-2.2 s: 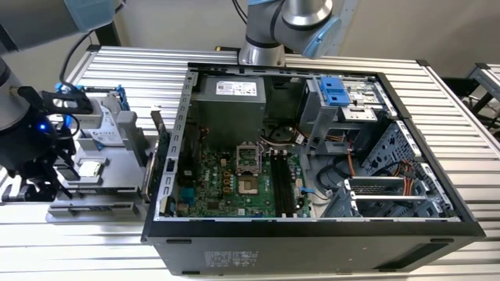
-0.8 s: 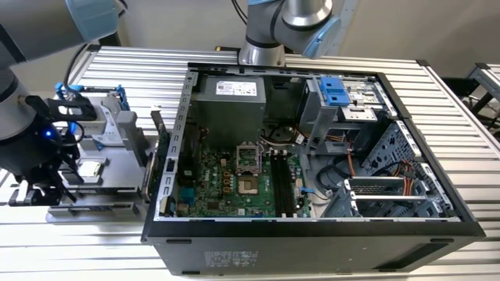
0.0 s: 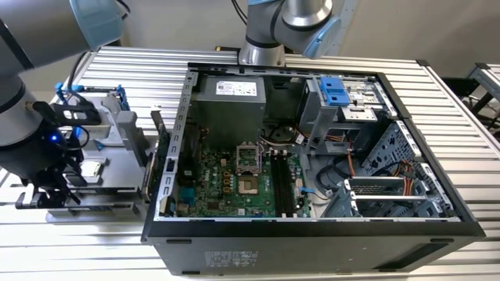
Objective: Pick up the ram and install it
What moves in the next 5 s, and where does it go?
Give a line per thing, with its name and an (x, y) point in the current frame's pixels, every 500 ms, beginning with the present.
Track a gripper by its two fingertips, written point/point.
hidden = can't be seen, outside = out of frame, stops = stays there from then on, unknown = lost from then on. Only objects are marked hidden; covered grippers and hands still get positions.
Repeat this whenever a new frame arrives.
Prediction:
gripper: (81, 168)/(62, 214) (83, 170)/(65, 215) (84, 172)/(66, 217) (85, 174)/(67, 220) (85, 177)/(68, 223) (86, 179)/(69, 225) stops

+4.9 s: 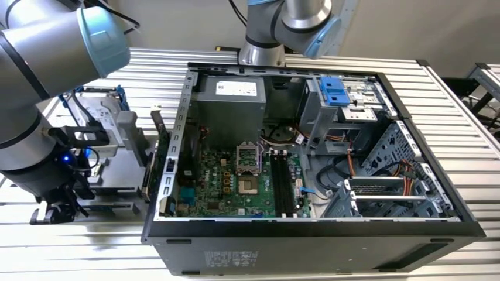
gripper: (88, 182)/(71, 228) (88, 182)/(72, 227) (88, 182)/(72, 227) (88, 182)/(72, 227) (83, 206)/(83, 206) stops

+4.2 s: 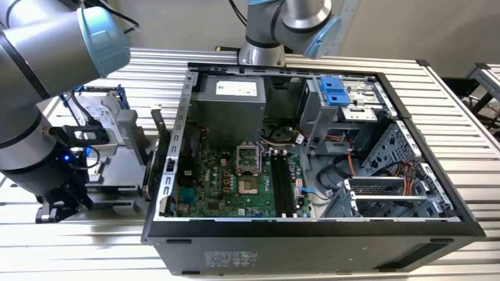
RAM stick: (91, 207) (91, 206) (90, 204) (89, 203) (88, 202) (87, 201) (87, 200) stops
gripper: (83, 206)/(83, 206) (83, 206)/(83, 206) (82, 205)/(82, 205) (81, 204)/(81, 204) (80, 202)/(80, 202) (79, 201)/(79, 201) (78, 201)/(78, 201) (77, 200)/(77, 200) stops

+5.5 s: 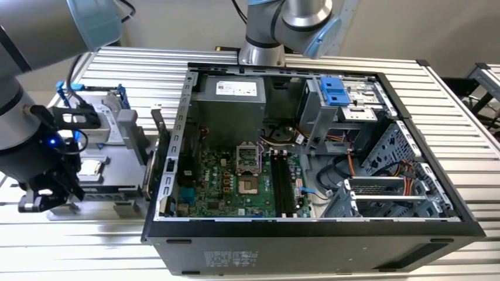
RAM stick: (84, 197) (83, 197) (83, 197) (82, 195) (81, 193) (79, 191) (77, 188) (75, 186) (73, 182) (70, 179) (67, 175)
gripper: (75, 197)/(75, 197) (75, 196)/(75, 196) (74, 196)/(74, 196) (73, 195)/(73, 195) (72, 193)/(72, 193) (70, 190)/(70, 190) (67, 187)/(67, 187) (65, 184)/(65, 184) (62, 181)/(62, 181) (59, 177)/(59, 177) (56, 174)/(56, 174)

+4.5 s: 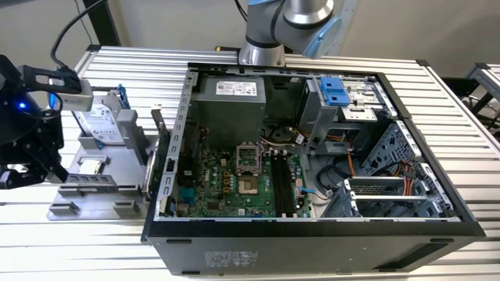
RAM stick: (70, 179) (67, 175) (64, 171) (61, 166) (58, 162) (52, 155) (47, 148) (41, 141) (36, 133) (42, 134) (49, 134)
gripper: (59, 177)/(59, 177) (56, 174)/(56, 174) (52, 170)/(52, 170) (49, 166)/(49, 166) (44, 160)/(44, 160) (36, 150)/(36, 150) (27, 140)/(27, 140) (20, 132)/(20, 132) (20, 131)/(20, 131) (21, 131)/(21, 131) (30, 131)/(30, 131)

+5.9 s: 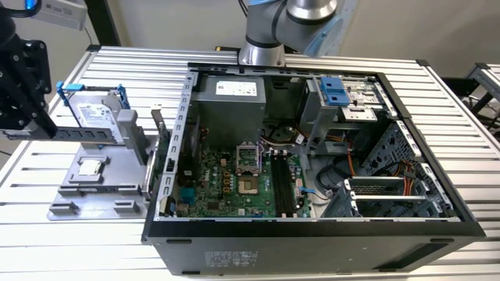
RAM stick: (60, 134) (73, 134) (88, 135) (105, 135) (123, 135) (139, 135) (155, 135) (171, 135) (187, 135) (204, 135) (220, 135)
gripper: (48, 132)/(48, 132) (60, 132)/(60, 132) (77, 132)/(77, 132) (94, 133)/(94, 133) (112, 133)/(112, 133) (130, 133)/(130, 133) (148, 133)/(148, 133) (165, 134)/(165, 134) (181, 134)/(181, 134) (197, 134)/(197, 134) (212, 134)/(212, 134)

